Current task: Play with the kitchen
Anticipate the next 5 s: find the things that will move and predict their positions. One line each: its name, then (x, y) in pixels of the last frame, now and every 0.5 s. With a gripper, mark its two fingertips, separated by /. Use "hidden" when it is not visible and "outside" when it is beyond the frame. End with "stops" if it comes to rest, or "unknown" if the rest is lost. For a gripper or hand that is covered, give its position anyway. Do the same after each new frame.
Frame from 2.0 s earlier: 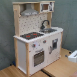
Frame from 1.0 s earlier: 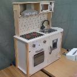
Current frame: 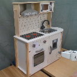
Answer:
gripper: (59, 52)/(63, 51) (58, 52)/(62, 52) (57, 53)/(60, 53) (55, 53)/(59, 54) (54, 52)/(57, 55) (52, 51)/(54, 55) (50, 51)/(52, 55) (50, 51)/(51, 56) (50, 51)/(51, 57) (50, 50)/(51, 56) (50, 48)/(50, 54)

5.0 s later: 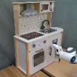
white toy oven door with window: (39, 59) (39, 59) (39, 59) (39, 59) (39, 59) (39, 59) (39, 59) (40, 60) (41, 61) (41, 61) (42, 61)
gripper: (50, 48)/(50, 54) (48, 47)/(48, 53) (45, 46)/(45, 52) (43, 46)/(44, 52) (42, 46)/(43, 52) (41, 48)/(41, 51) (41, 50)/(41, 50) (42, 50)/(42, 50) (43, 51)/(43, 51) (44, 52)/(44, 52) (44, 52)/(44, 52)

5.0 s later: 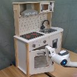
gripper: (44, 52)/(44, 52) (45, 53)/(45, 53) (45, 53)/(45, 53) (45, 50)/(45, 56) (47, 50)/(47, 56) (49, 48)/(49, 55) (52, 44)/(51, 51) (53, 40)/(53, 47) (55, 36)/(55, 43) (58, 32)/(58, 39) (60, 29)/(62, 36)

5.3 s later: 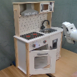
gripper: (62, 27)/(64, 35) (64, 26)/(67, 33) (66, 26)/(69, 32) (66, 27)/(70, 32) (64, 29)/(69, 34) (61, 32)/(67, 36) (58, 35)/(64, 38) (54, 37)/(61, 39) (51, 39)/(58, 41) (49, 41)/(56, 43) (48, 44)/(55, 45)

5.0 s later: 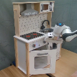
white toy oven door with window: (42, 62) (42, 62) (42, 62) (42, 62) (42, 62) (42, 62) (42, 62) (42, 62) (43, 63) (43, 64) (43, 65)
gripper: (48, 44)/(55, 45) (48, 47)/(55, 47) (47, 49)/(54, 49) (51, 49)/(51, 49) (50, 50)/(50, 50) (49, 51)/(49, 51) (49, 52)/(49, 52) (49, 53)/(49, 53) (49, 54)/(49, 54) (50, 55)/(50, 55) (51, 57)/(51, 57)

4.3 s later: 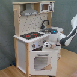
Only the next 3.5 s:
white toy oven door with window: (43, 63) (43, 65) stops
gripper: (50, 55)/(50, 55) (51, 57)/(51, 57) (51, 58)/(51, 58) (51, 57)/(51, 57) (48, 56)/(55, 58) (47, 53)/(54, 55) (47, 49)/(54, 51) (48, 46)/(55, 48)

